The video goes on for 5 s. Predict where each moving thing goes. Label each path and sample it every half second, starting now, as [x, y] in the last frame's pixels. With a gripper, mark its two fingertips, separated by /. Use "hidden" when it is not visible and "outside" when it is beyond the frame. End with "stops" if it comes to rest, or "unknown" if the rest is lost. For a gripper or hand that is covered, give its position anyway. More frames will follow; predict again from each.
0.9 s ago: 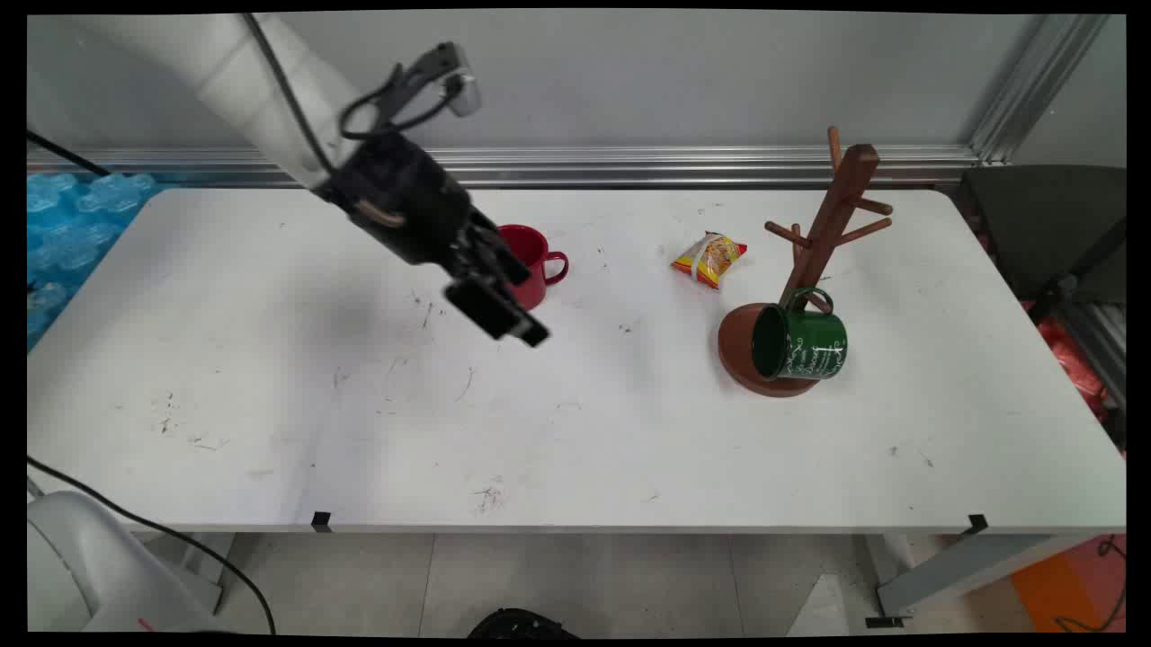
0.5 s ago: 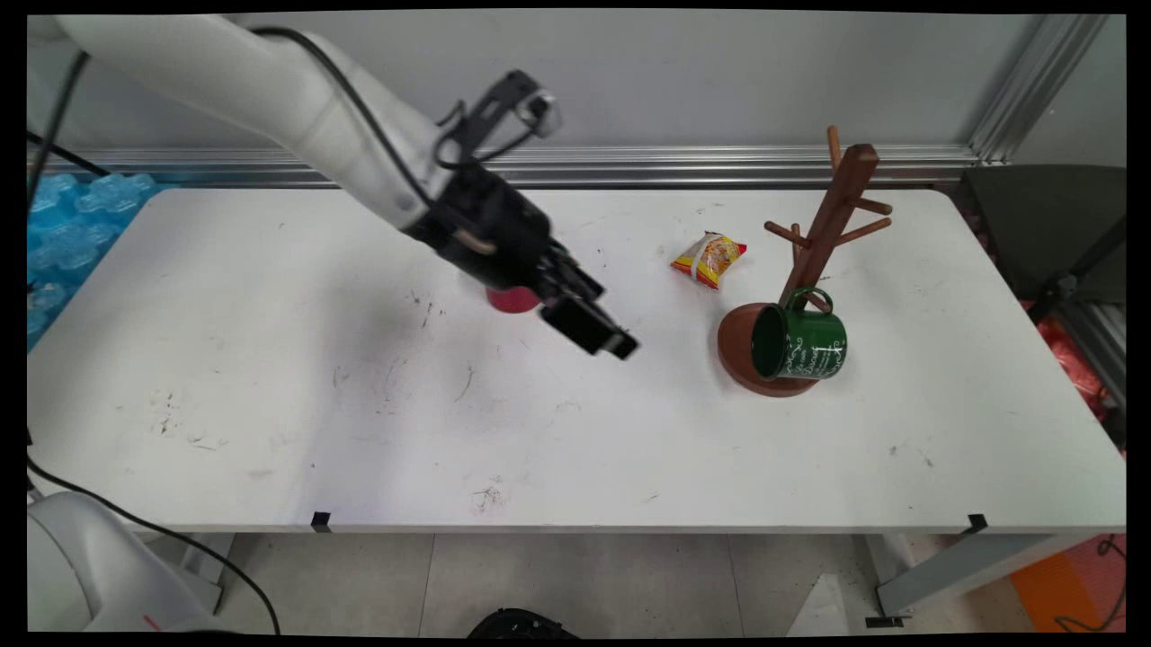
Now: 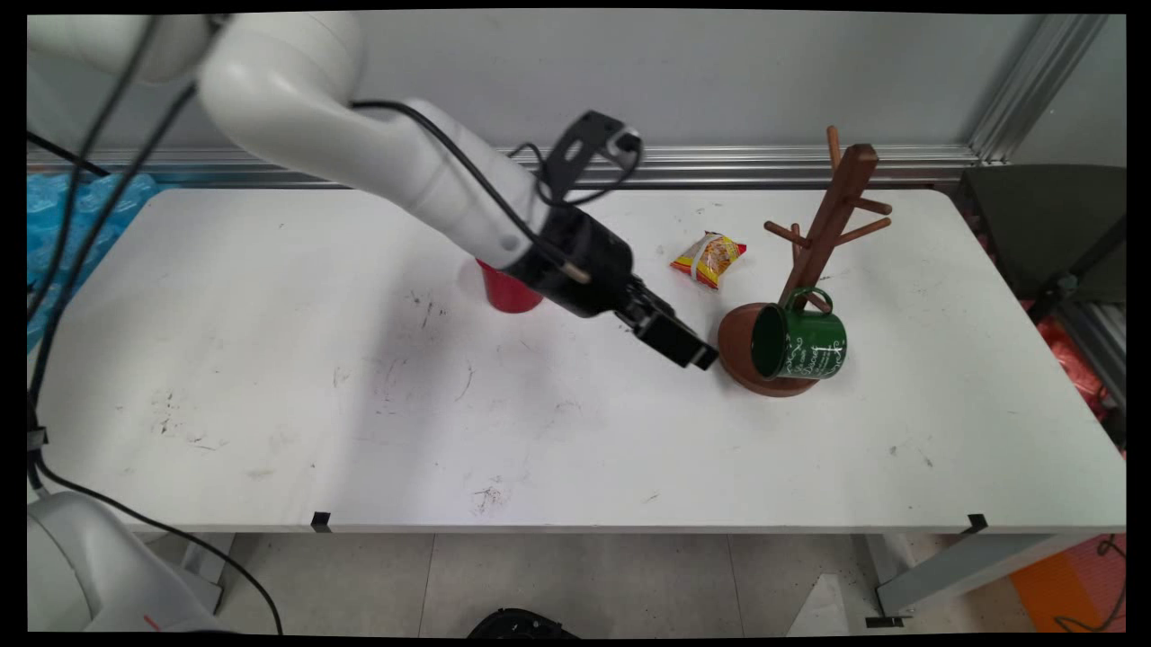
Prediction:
green mug with white lettering: [800, 338] [800, 338] [800, 338] [800, 338] [800, 338] [806, 339] [814, 341] [820, 343] [827, 350] [828, 363] [809, 371]
robot gripper: [710, 359]/[671, 315] [745, 359]/[708, 318] [777, 358]/[740, 319] [810, 361]/[771, 322] [840, 367]/[798, 329] [843, 368]/[810, 341] [839, 366]/[818, 350] [842, 366]/[824, 353] [850, 373]/[832, 360] [853, 385]/[835, 372] [834, 395]/[817, 380]

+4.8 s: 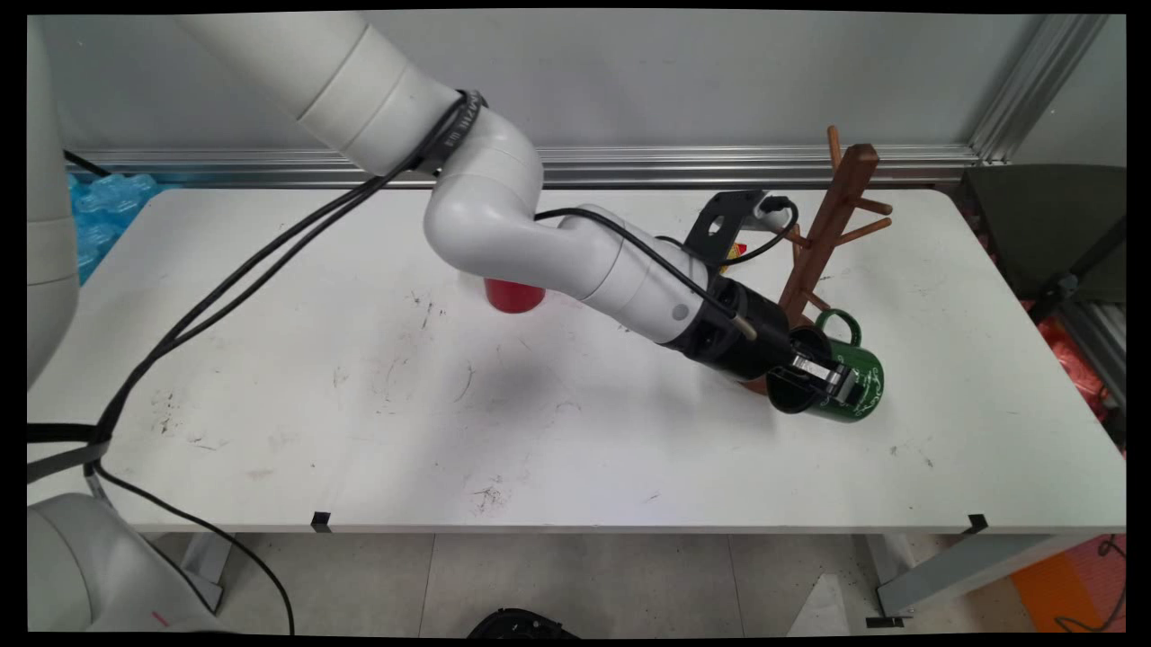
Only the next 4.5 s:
green mug with white lettering: [827, 372] [781, 370] [734, 368] [683, 356] [622, 329] [569, 328] [530, 345] [517, 357] [512, 363] [511, 365]
robot gripper: [854, 394]/[836, 379] [802, 397]/[789, 381] [750, 400]/[742, 383] [693, 392]/[688, 375] [625, 365]/[622, 348] [565, 364]/[564, 348] [520, 379]/[523, 363] [508, 390]/[511, 374] stops

